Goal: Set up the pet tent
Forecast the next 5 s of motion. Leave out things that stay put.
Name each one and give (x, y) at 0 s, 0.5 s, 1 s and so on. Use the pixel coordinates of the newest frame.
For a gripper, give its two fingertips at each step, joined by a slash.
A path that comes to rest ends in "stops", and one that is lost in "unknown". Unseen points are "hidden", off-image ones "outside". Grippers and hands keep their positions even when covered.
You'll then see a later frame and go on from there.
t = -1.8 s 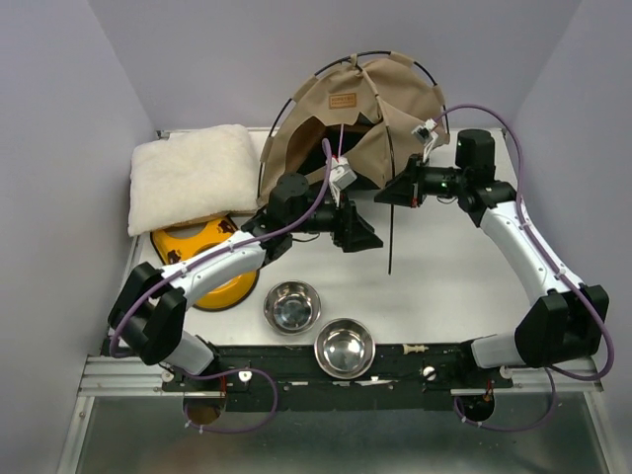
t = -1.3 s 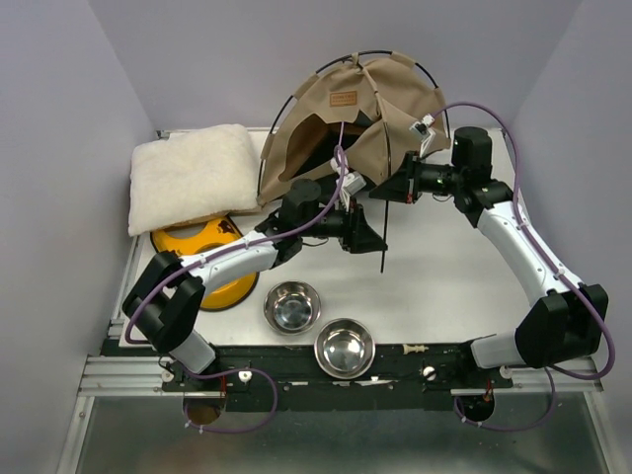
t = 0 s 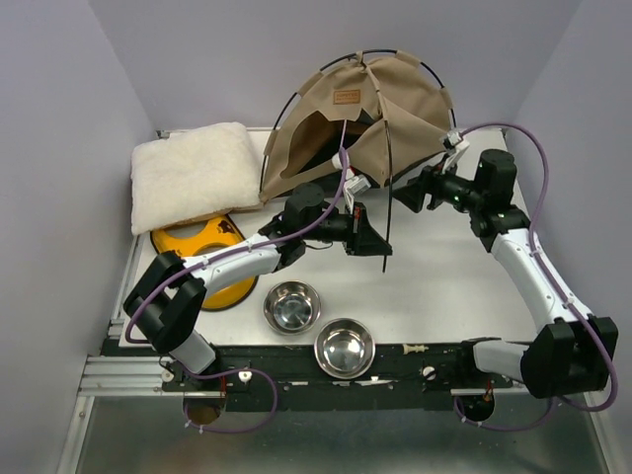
robot's left gripper: (392, 250)/(392, 250) (393, 248)/(393, 248) (393, 248)/(393, 248) (393, 233)/(393, 233) (395, 188)/(395, 188) (399, 180)/(399, 180) (398, 181)/(398, 181) (395, 181)/(395, 181) (397, 182)/(397, 182) (393, 191)/(393, 191) (392, 194)/(392, 194)
robot's right gripper: (392, 192)/(407, 182) (376, 187)/(392, 174) (383, 180)/(383, 180) (389, 193)/(389, 193) (391, 213)/(391, 213) (390, 213)/(390, 213) (391, 215)/(391, 215) (392, 216)/(392, 216) (391, 217)/(391, 217) (390, 224)/(390, 224) (389, 224)/(389, 224)

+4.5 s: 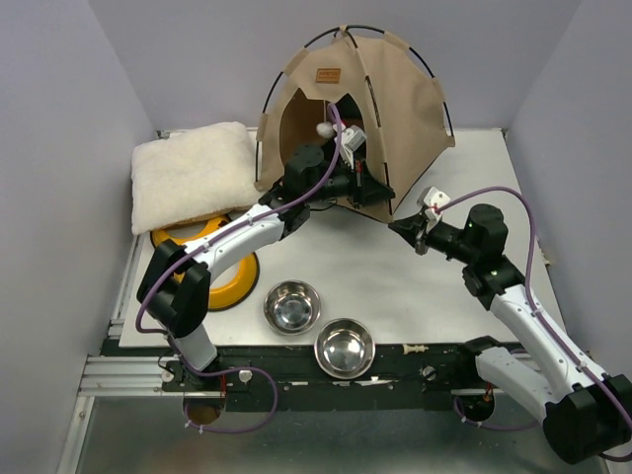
tan fabric pet tent: (354, 121) (354, 122) (354, 125) (354, 125) (354, 129) (355, 135) (363, 139) (373, 183) (400, 160) (391, 163) (379, 177)
robot's left gripper: (393, 191)/(393, 191) (392, 194)/(392, 194) (392, 200)/(392, 200) (392, 201)/(392, 201) (391, 206)/(391, 206) (395, 216)/(395, 216) (362, 213)/(373, 235) (272, 153)/(296, 169) (325, 149)/(328, 152) (307, 123)/(325, 141) (222, 180)/(242, 202)
robot's right gripper: (389, 224)/(389, 224) (389, 224)/(389, 224) (386, 228)/(386, 228) (386, 228)/(386, 228) (388, 230)/(388, 230) (388, 236)/(388, 236) (402, 240)/(413, 229) (406, 217)/(432, 199) (426, 177)/(449, 169) (456, 154)/(489, 142) (428, 179)/(455, 155)

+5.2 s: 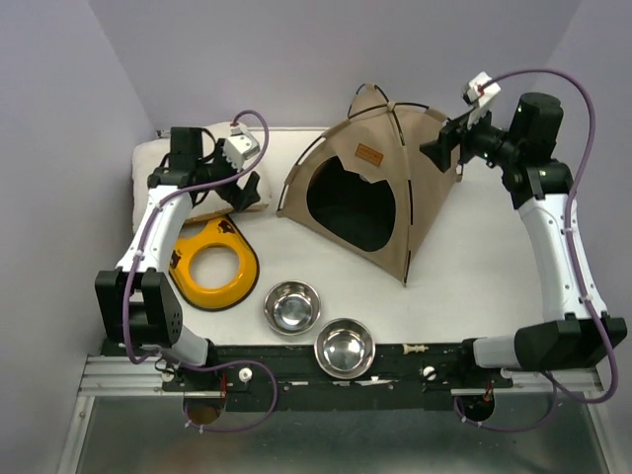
tan fabric pet tent: (373, 184) (377, 179) (387, 174) (406, 172) (409, 172) stops
white and tan cushion: (196, 177) (196, 177) (196, 177) (196, 177) (195, 166) (206, 149) (245, 130) (266, 160) (268, 155) (307, 179) (379, 233)
robot's left gripper: (242, 176)/(260, 197) (283, 167)/(299, 187) (314, 176)/(329, 198) (236, 162)/(256, 188) (226, 189)/(233, 206) (213, 103)/(213, 103) (230, 98)/(230, 98) (256, 123)/(256, 123) (255, 120)/(255, 120) (268, 125)/(268, 125) (370, 207)/(370, 207)
robot's right gripper: (420, 148)/(444, 126) (386, 142)/(404, 129) (432, 123)/(432, 123) (432, 122)/(463, 109) (438, 120)/(475, 100) (410, 159)/(434, 131) (391, 208)/(406, 174) (341, 224)/(339, 204) (316, 181)/(317, 178) (363, 220)/(363, 220) (404, 256)/(404, 256)

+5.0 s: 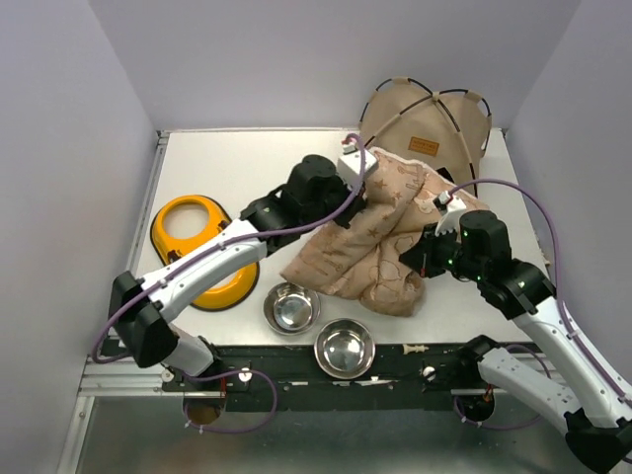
white and tan cushion: (379, 233) (379, 232) (378, 231) (377, 224) (385, 219) (401, 217) (399, 217) (393, 218) (394, 218) (398, 219) (403, 220)
robot's left gripper: (367, 205)/(367, 205) (376, 207)/(381, 211) (334, 204)/(352, 219) (358, 228)/(371, 247) (389, 230)/(402, 252) (392, 232)/(392, 232) (393, 231)/(393, 231) (396, 230)/(396, 230) (421, 195)/(421, 195) (374, 192)/(389, 219) (338, 239)/(358, 258)
robot's right gripper: (401, 255)/(401, 255) (411, 251)/(411, 251) (412, 240)/(412, 240) (393, 209)/(393, 209) (397, 206)/(397, 206) (435, 202)/(455, 199) (465, 179)/(475, 179) (428, 172)/(438, 170) (426, 173)/(444, 163) (441, 206)/(459, 194) (449, 245)/(469, 226)

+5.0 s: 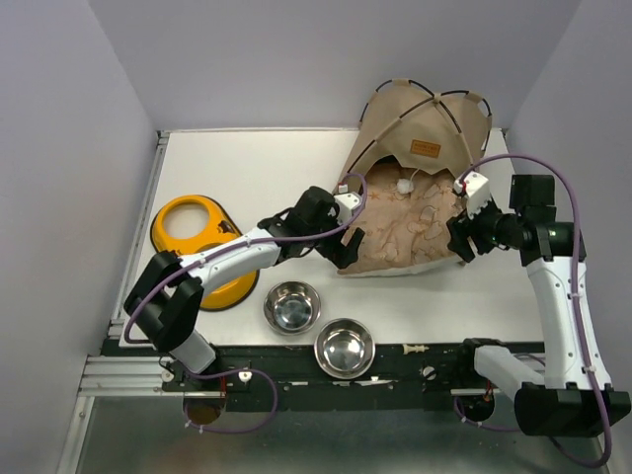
white and tan cushion: (403, 220) (402, 221) (407, 219) (415, 211) (414, 199) stops
steel bowl: (292, 307) (292, 307) (292, 307) (292, 307) (292, 307) (292, 307) (292, 307) (292, 307) (291, 305) (241, 265) (179, 216)
robot's left gripper: (337, 240)/(358, 259) (341, 248)/(362, 263) (355, 264)/(355, 264) (387, 190)/(387, 190) (388, 186)/(388, 186) (382, 193)/(384, 195) (380, 168)/(393, 198) (300, 229)/(309, 259) (279, 277)/(286, 292) (267, 256)/(267, 256) (162, 209)/(162, 209)
robot's right gripper: (449, 245)/(470, 227) (448, 260)/(473, 242) (455, 256)/(455, 256) (445, 233)/(445, 233) (439, 198)/(439, 198) (441, 204)/(451, 198) (429, 207)/(451, 188) (407, 260)/(420, 235) (407, 270)/(419, 246) (407, 260)/(421, 237) (403, 256)/(419, 234)

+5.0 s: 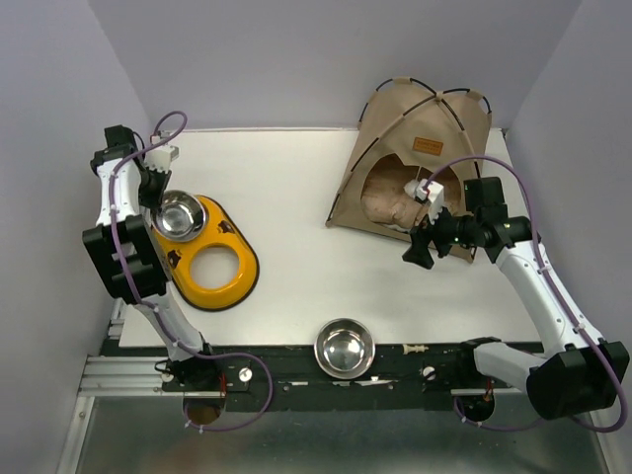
steel bowl: (345, 349) (345, 349) (345, 349) (345, 349) (345, 349) (345, 349) (330, 327) (279, 298) (219, 268) stops
robot's left gripper: (162, 209)/(162, 209) (153, 208)/(176, 214) (159, 195)/(164, 197) (168, 222)/(169, 222) (251, 195)/(267, 218) (342, 311)/(339, 340) (341, 319)/(341, 319) (215, 225)/(215, 225) (189, 240)/(208, 253) (186, 235)/(207, 252) (214, 192)/(243, 205)
robot's right gripper: (403, 256)/(419, 234) (403, 257)/(418, 235) (403, 257)/(418, 235) (403, 257)/(418, 236) (404, 259)/(419, 237) (407, 259)/(423, 237) (407, 262)/(424, 239) (407, 262)/(423, 239) (407, 262)/(423, 239) (408, 262)/(424, 239) (424, 243)/(452, 221)

